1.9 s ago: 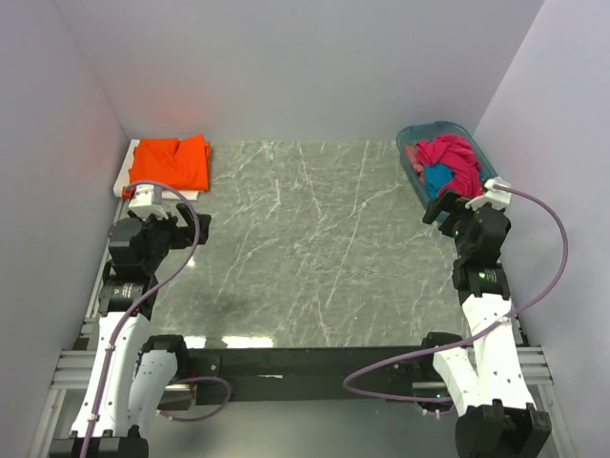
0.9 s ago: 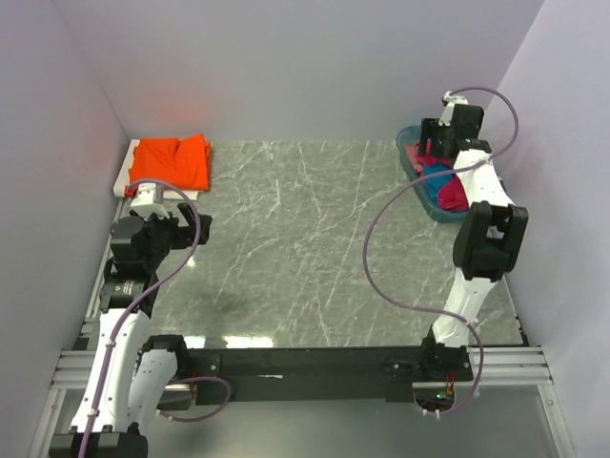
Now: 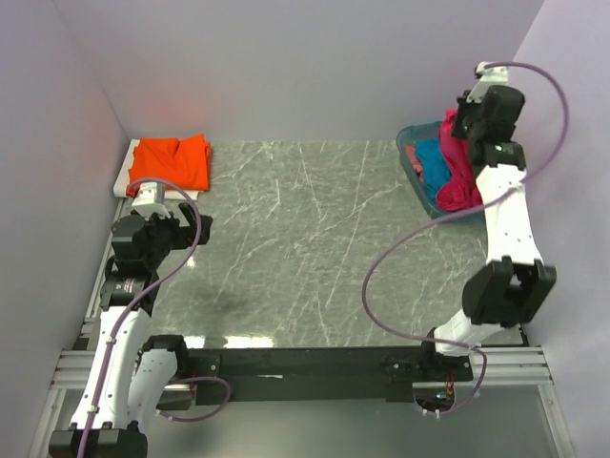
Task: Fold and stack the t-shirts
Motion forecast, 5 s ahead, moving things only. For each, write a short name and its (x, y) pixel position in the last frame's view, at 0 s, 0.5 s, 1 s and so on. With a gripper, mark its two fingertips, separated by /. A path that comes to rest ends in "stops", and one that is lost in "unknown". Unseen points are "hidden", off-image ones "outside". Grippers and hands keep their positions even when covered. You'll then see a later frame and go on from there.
crimson t-shirt: (459, 167) (444, 142) (400, 195) (348, 216) (333, 220) (333, 236) (333, 236) (333, 236) (333, 235) (333, 234) (325, 222)
robot's left gripper: (179, 220)/(210, 218) (178, 219)/(209, 217) (178, 219)/(209, 217) (178, 219)/(209, 217) (179, 219)/(210, 217) (190, 217)/(219, 219) (262, 223)/(284, 233) (327, 212)/(342, 218) (334, 215)/(343, 217) (335, 194)/(335, 194) (309, 167)/(309, 167)
robot's right gripper: (456, 118)/(456, 118) (477, 55)/(477, 55) (451, 63)/(451, 63) (361, 127)/(361, 127) (344, 166)/(345, 165) (351, 208)/(372, 192) (382, 227)/(401, 218) (399, 222)/(417, 215) (399, 224)/(416, 216) (396, 230)/(411, 224) (379, 246)/(386, 235)

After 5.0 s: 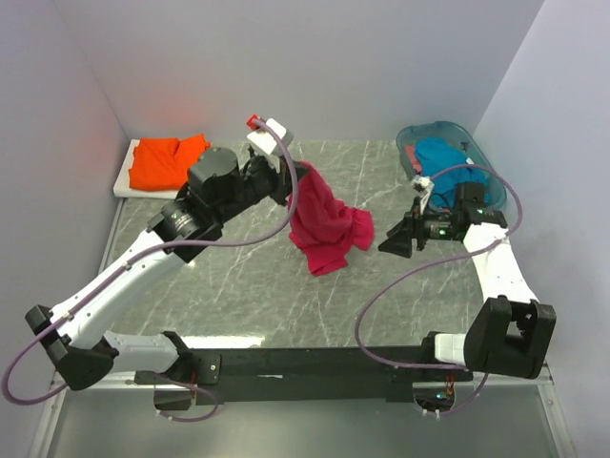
crimson t-shirt: (325, 222) (320, 227) (319, 226) (315, 218) (305, 179) (325, 181) (331, 203) (332, 231) (332, 251) (335, 253) (338, 250)
robot's left gripper: (309, 167)/(309, 167) (297, 185)/(297, 185) (292, 183)/(292, 183) (266, 167)/(266, 167) (215, 98)/(215, 98) (210, 91)/(210, 91) (210, 117)/(210, 117) (259, 86)/(259, 86) (308, 195)/(308, 195) (311, 173)/(316, 172) (271, 166)/(295, 167)
robot's right gripper: (379, 246)/(386, 235) (338, 255)/(342, 229) (327, 241)/(330, 233) (346, 196)/(346, 196) (395, 97)/(395, 97) (437, 97)/(437, 97) (459, 133)/(459, 133) (416, 137)/(416, 137) (390, 199)/(390, 199) (393, 174)/(395, 173) (374, 203)/(390, 189)

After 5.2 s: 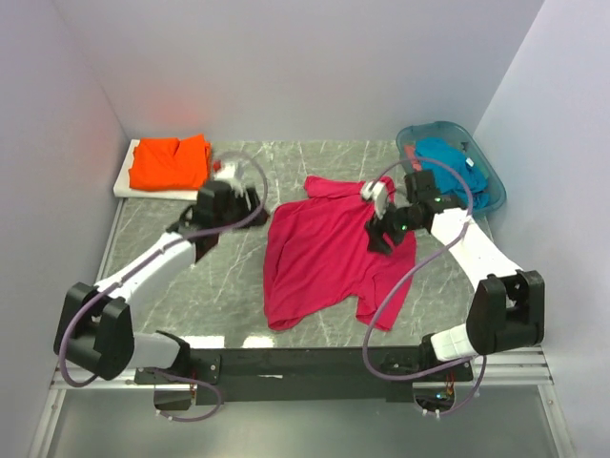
crimson t-shirt: (338, 250) (338, 250) (344, 249) (354, 247) (354, 248) (354, 248) (353, 248) (343, 248) (331, 248) stops
robot's left gripper: (252, 216)/(269, 214) (276, 266)/(289, 265) (310, 263)/(310, 263) (334, 274)/(356, 283) (283, 258)/(298, 255) (292, 261)/(304, 255) (296, 258)/(296, 258) (257, 231)/(257, 231) (223, 196)/(238, 193) (216, 220)/(233, 214) (218, 250)/(228, 245)
robot's right gripper: (367, 249)/(376, 233) (335, 266)/(339, 250) (344, 259)/(349, 244) (376, 240)/(385, 224) (375, 243)/(384, 228) (374, 244)/(383, 228) (374, 246)/(382, 230) (373, 246)/(382, 231) (373, 246)/(382, 231) (373, 249)/(381, 234) (372, 251)/(380, 236)

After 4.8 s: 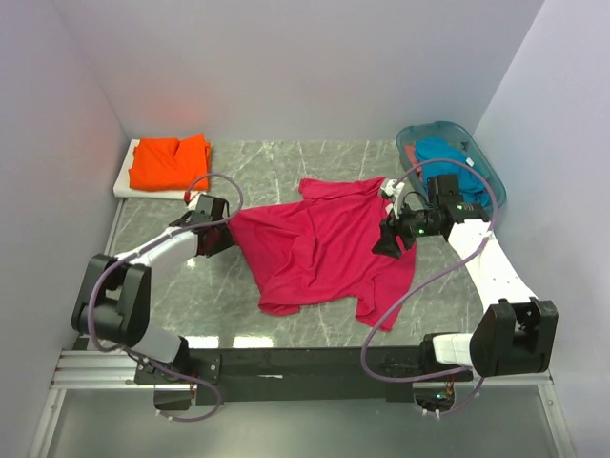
crimson t-shirt: (330, 248) (330, 248) (330, 248) (324, 245) (319, 243) (319, 243) (319, 243) (319, 244) (321, 250) (326, 260) (326, 260)
robot's left gripper: (219, 249)/(230, 244) (219, 237)/(226, 233) (224, 233)/(224, 233) (204, 229)/(204, 229) (184, 199)/(203, 191) (152, 214)/(186, 201) (154, 232)/(188, 220) (154, 230)/(188, 218) (158, 229)/(191, 219) (188, 232)/(217, 224) (242, 300)/(259, 287)
robot's right gripper: (372, 250)/(380, 236) (372, 251)/(380, 237) (372, 252)/(379, 237) (372, 253)/(379, 238) (362, 263)/(366, 247) (318, 302)/(316, 281) (300, 296)/(299, 277) (302, 289)/(302, 289) (345, 306)/(345, 306) (367, 297)/(364, 276) (321, 346)/(310, 328)

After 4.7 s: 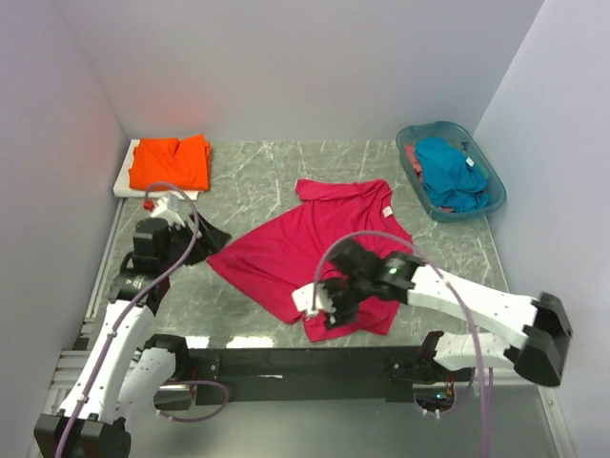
robot's left gripper: (210, 245)/(230, 236) (249, 305)/(264, 289) (266, 317)/(278, 308) (268, 305)/(268, 305) (248, 262)/(248, 262) (233, 273)/(250, 265) (224, 276)/(239, 263) (202, 261)/(218, 243) (205, 273)/(218, 258) (202, 227)/(219, 213) (179, 205)/(204, 198)
robot's right gripper: (328, 322)/(319, 302) (319, 349)/(307, 331) (311, 335)/(309, 331) (314, 317)/(314, 317) (323, 314)/(323, 314) (329, 338)/(321, 323) (318, 340)/(309, 326) (351, 234)/(358, 223) (359, 231)/(368, 223) (354, 197)/(361, 189) (327, 200)/(331, 191)

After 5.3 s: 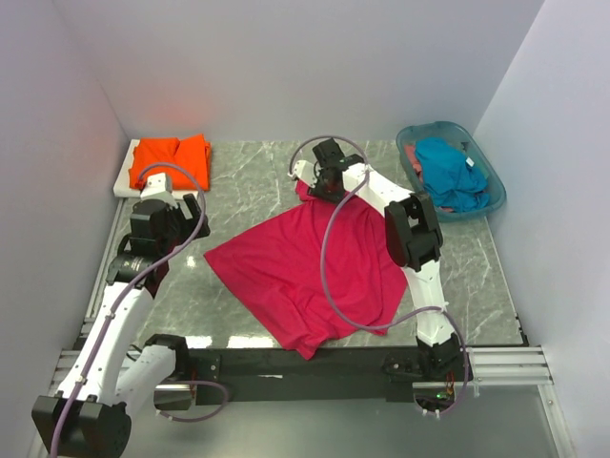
robot's right gripper: (332, 202)/(335, 193) (329, 200)/(332, 192) (329, 204)/(332, 198) (332, 198)/(332, 198) (341, 170)/(341, 170) (358, 150)/(363, 145) (350, 168)/(363, 155) (339, 172)/(350, 159) (339, 182)/(346, 172) (345, 166)/(345, 166) (339, 145)/(356, 134)

